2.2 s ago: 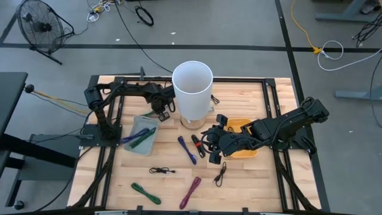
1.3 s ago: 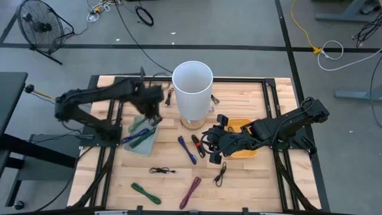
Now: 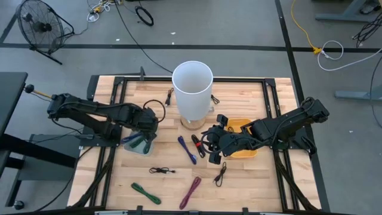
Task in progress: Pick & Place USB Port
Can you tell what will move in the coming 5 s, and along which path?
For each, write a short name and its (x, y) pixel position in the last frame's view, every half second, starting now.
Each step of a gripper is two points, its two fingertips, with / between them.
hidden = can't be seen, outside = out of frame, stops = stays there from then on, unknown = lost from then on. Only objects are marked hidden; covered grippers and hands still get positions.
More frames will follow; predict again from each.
black USB cable: (169, 97) (169, 97) (169, 97) (169, 97) (169, 97) (169, 97) (170, 98) (164, 104) (155, 111) (166, 124) (188, 143)
robot's left gripper: (145, 123)/(149, 128) (149, 107)/(152, 110) (160, 92)/(163, 93) (166, 97)/(170, 99) (166, 95)/(172, 98) (167, 98)/(173, 101) (171, 100)/(171, 100) (167, 93)/(167, 93) (153, 103)/(153, 103) (166, 131)/(166, 131) (185, 145)/(185, 146)
robot's right gripper: (200, 141)/(202, 134) (200, 141)/(201, 134) (200, 141)/(201, 134) (200, 141)/(201, 134) (199, 141)/(201, 134) (199, 141)/(201, 134) (200, 141)/(201, 134) (201, 141)/(202, 134) (200, 141)/(202, 134) (196, 141)/(198, 134) (191, 144)/(193, 136)

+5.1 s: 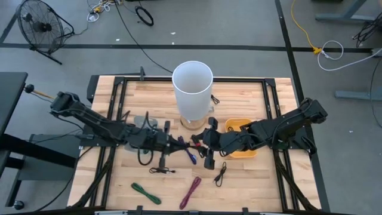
black USB cable: (192, 146) (197, 145) (202, 143) (212, 142) (227, 142) (239, 142) stops
robot's right gripper: (189, 146)/(190, 139) (186, 142)/(186, 140) (191, 138)/(191, 137) (226, 133)/(226, 132) (240, 134)/(240, 133) (240, 140)/(243, 138) (233, 128)/(240, 122) (228, 100)/(235, 97) (217, 96)/(224, 94) (213, 101)/(219, 98) (211, 102)/(217, 100)

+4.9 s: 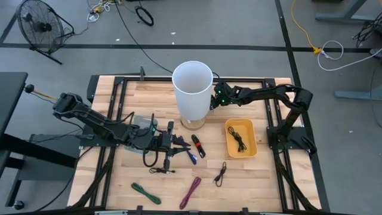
black USB cable: hidden (213, 99) (216, 97) (233, 110) (243, 131) (245, 146) (241, 150) stops
robot's right gripper: (211, 102)/(217, 99) (213, 102)/(214, 102) (218, 98)/(218, 98) (239, 111)/(239, 111) (254, 139)/(254, 139) (254, 139)/(254, 139) (252, 141)/(253, 139) (240, 150)/(243, 146) (219, 175)/(220, 170) (205, 161)/(207, 157) (203, 153)/(205, 149)

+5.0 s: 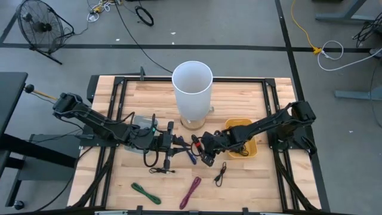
black cable with red strap: (198, 146) (198, 146) (198, 146) (197, 148) (203, 145) (228, 134) (244, 133) (246, 136) stops
robot's right gripper: (203, 153)/(205, 149) (201, 151)/(204, 146) (199, 150)/(203, 145) (200, 151)/(201, 148) (204, 147)/(204, 147) (238, 136)/(238, 136) (248, 137)/(248, 137) (248, 138)/(250, 137) (245, 137)/(250, 134) (228, 147)/(230, 144) (225, 173)/(226, 169)

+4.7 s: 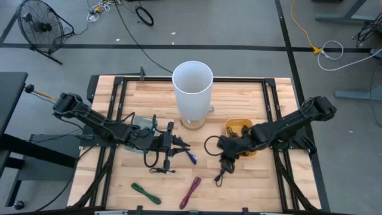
blue cord bundle: (187, 150) (187, 150) (187, 150) (187, 150) (187, 150) (187, 150) (182, 147) (163, 138) (143, 129) (141, 127) (146, 133)
robot's left gripper: (190, 146)/(190, 149) (190, 146)/(190, 149) (184, 142)/(183, 145) (186, 145)/(185, 149) (187, 146)/(185, 154) (185, 151)/(184, 154) (185, 147)/(185, 148) (159, 132)/(159, 133) (139, 128)/(140, 129) (141, 127)/(142, 128) (139, 126)/(143, 128)
robot's right gripper: (220, 161)/(221, 158) (226, 177)/(227, 173) (224, 182)/(225, 177) (223, 180)/(224, 175) (223, 179)/(223, 175) stops

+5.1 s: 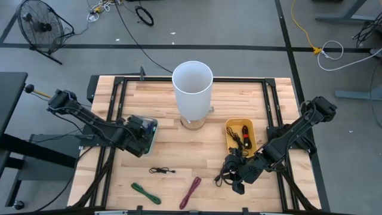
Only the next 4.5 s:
blue cord bundle: (147, 135) (147, 135) (147, 136) (147, 136) (147, 137) (148, 137) (147, 139) (147, 141) stops
black USB cable: (162, 171) (162, 171) (162, 171) (162, 171) (162, 171) (164, 169) (174, 164) (184, 160) (192, 156) (201, 153)
blue cord bundle: (135, 136) (135, 136) (135, 136) (135, 136) (136, 136) (139, 138) (141, 141) (142, 143) stops
green cord bundle: hidden hidden hidden (142, 139) (142, 140) (144, 141) (145, 143) (146, 144) stops
robot's left gripper: (140, 125)/(143, 128) (161, 156)/(161, 160) (159, 173)/(158, 178) (158, 169)/(157, 175) (157, 166)/(157, 173) (159, 170)/(159, 170) (167, 168)/(167, 169) (190, 160)/(190, 161) (203, 153)/(203, 154) (203, 153)/(202, 154)
robot's right gripper: (222, 177)/(222, 173) (222, 177)/(222, 173) (222, 177)/(222, 173) (221, 177)/(221, 172) (221, 176)/(221, 172) (221, 176)/(221, 172) (221, 176)/(221, 171) (219, 173)/(220, 169) (214, 160)/(215, 155) (204, 154)/(205, 148)

